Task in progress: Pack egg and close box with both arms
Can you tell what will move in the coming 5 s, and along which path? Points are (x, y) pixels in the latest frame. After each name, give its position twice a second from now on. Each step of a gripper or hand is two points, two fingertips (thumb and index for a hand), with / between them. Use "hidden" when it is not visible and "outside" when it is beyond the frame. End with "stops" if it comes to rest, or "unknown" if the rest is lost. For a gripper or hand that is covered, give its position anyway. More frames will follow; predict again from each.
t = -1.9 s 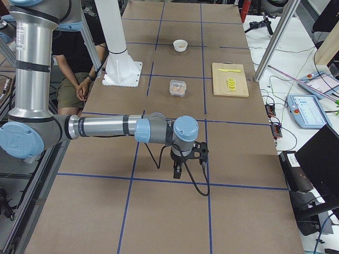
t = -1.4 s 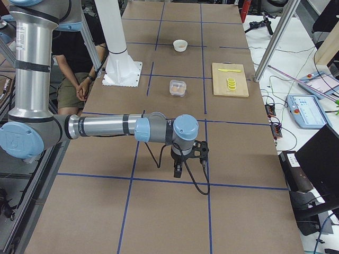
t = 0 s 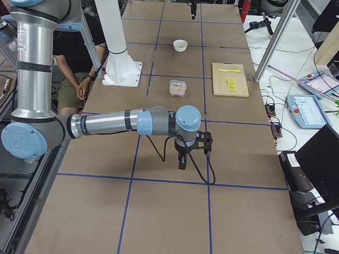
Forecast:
hand on the left: (84, 95)/(83, 99) (84, 95)/(83, 100) (84, 95)/(83, 100) (83, 95)/(83, 100) (83, 95)/(83, 100) (83, 95)/(83, 100) (83, 95)/(83, 99) (86, 90)/(86, 95) (90, 85)/(89, 90) (92, 81)/(91, 86) (92, 82)/(90, 87)
hand on the right: (78, 90)/(81, 96) (78, 90)/(81, 97) (78, 90)/(81, 97) (78, 90)/(81, 97) (78, 90)/(81, 97) (78, 90)/(81, 97) (77, 89)/(81, 96) (81, 87)/(83, 93) (85, 84)/(86, 89) (88, 82)/(87, 87) (87, 82)/(87, 86)
robot's left gripper: (192, 22)/(191, 25) (182, 33)/(184, 37) (180, 37)/(182, 42) (180, 41)/(182, 46) (180, 43)/(182, 48) (181, 44)/(182, 49) (181, 45)/(182, 50) (181, 46)/(182, 50) (181, 46)/(182, 50) (181, 46)/(182, 49) (180, 40)/(181, 43)

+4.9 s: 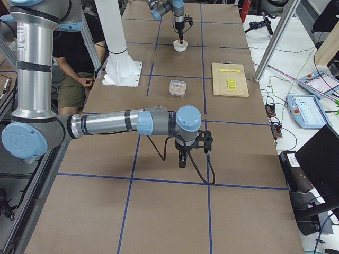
brown egg: (181, 43) (189, 45) (188, 56) (185, 69) (183, 79) hidden hidden hidden hidden hidden hidden
hand on the left: (92, 80)/(91, 85) (88, 91)/(87, 96) (87, 93)/(86, 98) (86, 95)/(85, 99) (86, 96)/(84, 101) (86, 96)/(84, 101) (85, 96)/(84, 101) (85, 96)/(84, 101) outside outside outside
hand on the right: (87, 82)/(87, 86) outside outside outside (87, 94)/(86, 98) (87, 94)/(86, 98) (87, 94)/(86, 98) (87, 94)/(86, 98) outside outside outside
robot's left gripper: (180, 41)/(181, 44) (187, 45)/(188, 48) (188, 65)/(187, 66) (185, 78)/(183, 79) (182, 82)/(180, 83) (184, 81)/(181, 82) (188, 69)/(185, 72) (191, 47)/(189, 52) (198, 29)/(196, 35) (204, 17)/(202, 23) (206, 13)/(202, 19)
robot's right gripper: (183, 146)/(182, 164) (184, 143)/(183, 161) (184, 143)/(183, 161) (183, 144)/(182, 162) (182, 143)/(182, 161) (183, 142)/(182, 160) (186, 135)/(185, 153) (189, 116)/(187, 131) (178, 105)/(177, 114) (173, 94)/(173, 94) (179, 79)/(179, 79)

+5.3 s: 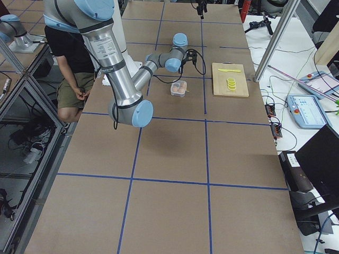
robot's left gripper: (205, 14)/(202, 21) (205, 9)/(202, 15) outside/(203, 0) outside outside outside/(192, 0) stops
robot's right gripper: (181, 73)/(181, 73) (193, 68)/(193, 77) (200, 100)/(203, 113) (193, 137)/(194, 154) (190, 149)/(190, 166) (185, 158)/(183, 176) (182, 160)/(179, 179) (185, 165)/(183, 184) stops

